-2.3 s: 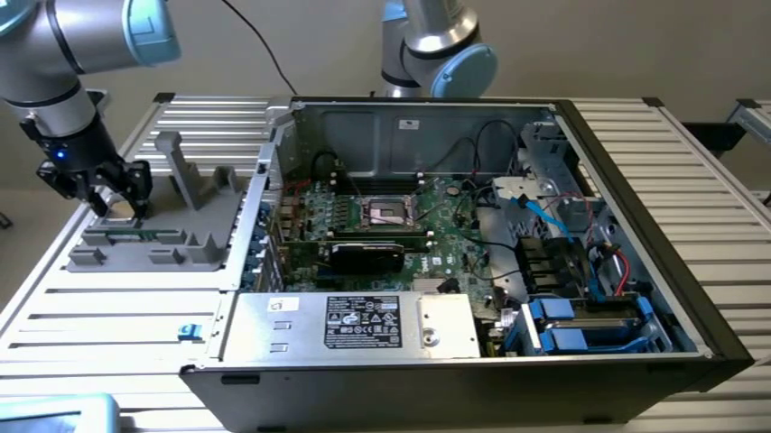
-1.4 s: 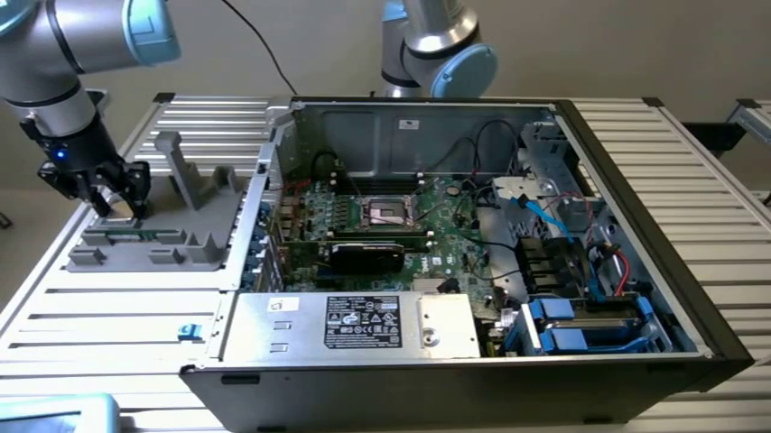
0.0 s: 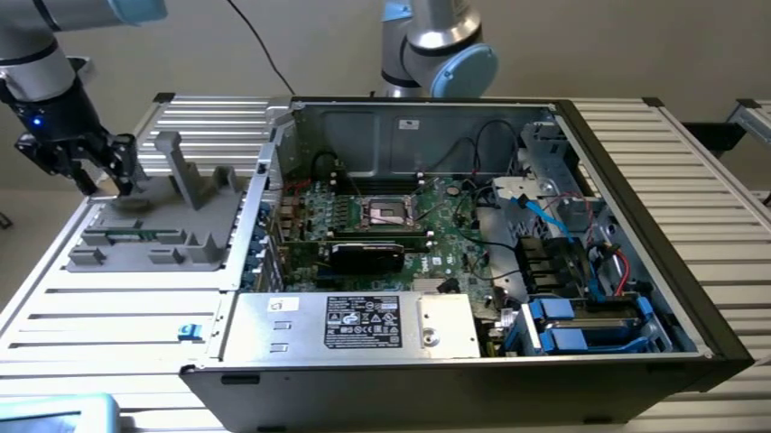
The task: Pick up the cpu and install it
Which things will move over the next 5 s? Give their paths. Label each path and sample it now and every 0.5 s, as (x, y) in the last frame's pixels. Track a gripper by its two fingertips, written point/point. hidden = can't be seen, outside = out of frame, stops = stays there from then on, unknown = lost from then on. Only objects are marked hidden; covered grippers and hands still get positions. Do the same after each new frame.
square silver CPU chip: (106, 190) (98, 180) (90, 168) (82, 155) (80, 142) (77, 129) (75, 116) (82, 110) (90, 106) (99, 102) (111, 100)
gripper: (125, 193)/(94, 192) (118, 182)/(87, 181) (111, 170)/(79, 169) (104, 157)/(70, 157) (98, 144)/(62, 144) (96, 130)/(59, 129) (98, 119)/(60, 117) (103, 111)/(65, 110) (112, 108)/(74, 106) (123, 106)/(85, 104) (133, 104)/(95, 102)

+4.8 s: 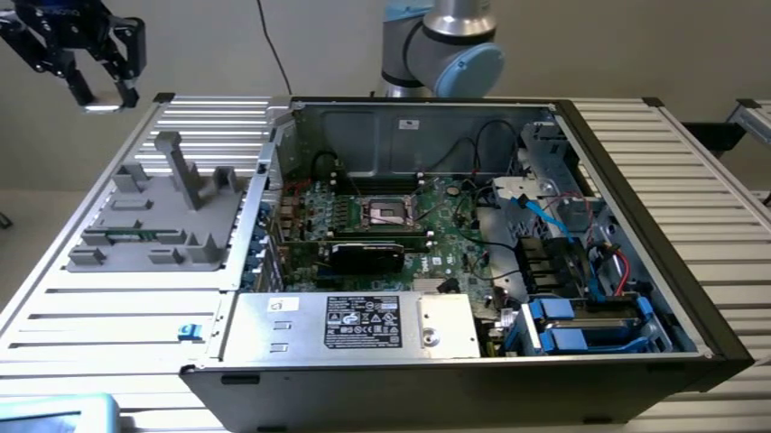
square silver CPU chip: (106, 101) (117, 96) (127, 90) (141, 89) (155, 88) (169, 86) (184, 86) (202, 87) (220, 88) (236, 88) (250, 88)
gripper: (129, 104)/(91, 103) (139, 101)/(100, 100) (149, 94)/(110, 92) (164, 89)/(125, 87) (178, 88)/(138, 86) (191, 89)/(152, 87) (206, 89)/(167, 87) (224, 90)/(184, 88) (242, 91)/(203, 89) (256, 92)/(217, 90) (269, 92)/(230, 91)

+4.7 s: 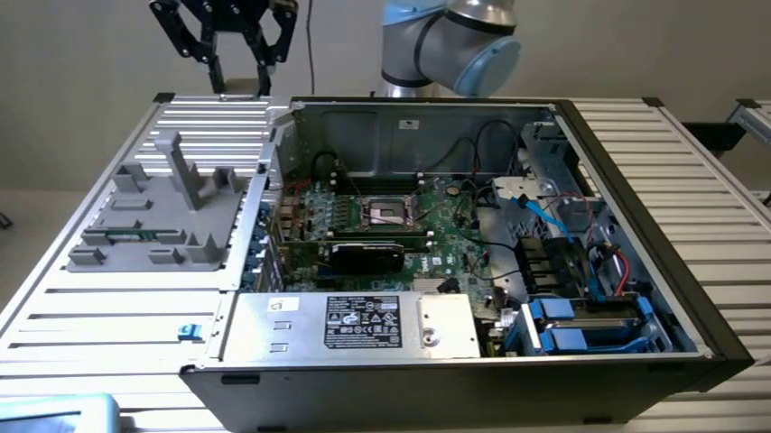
square silver CPU chip: (241, 88) (257, 89) (273, 89) (291, 90) (308, 90) (323, 91) (337, 93) (349, 96) (359, 100) (365, 102) (370, 104)
gripper: (262, 92)/(222, 90) (275, 92)/(236, 91) (292, 93)/(254, 92) (310, 93)/(272, 92) (327, 93)/(288, 92) (342, 94)/(304, 92) (357, 95)/(319, 93) (368, 98)/(330, 97) (378, 103)/(340, 101) (387, 106)/(350, 105) (393, 110)/(357, 108)

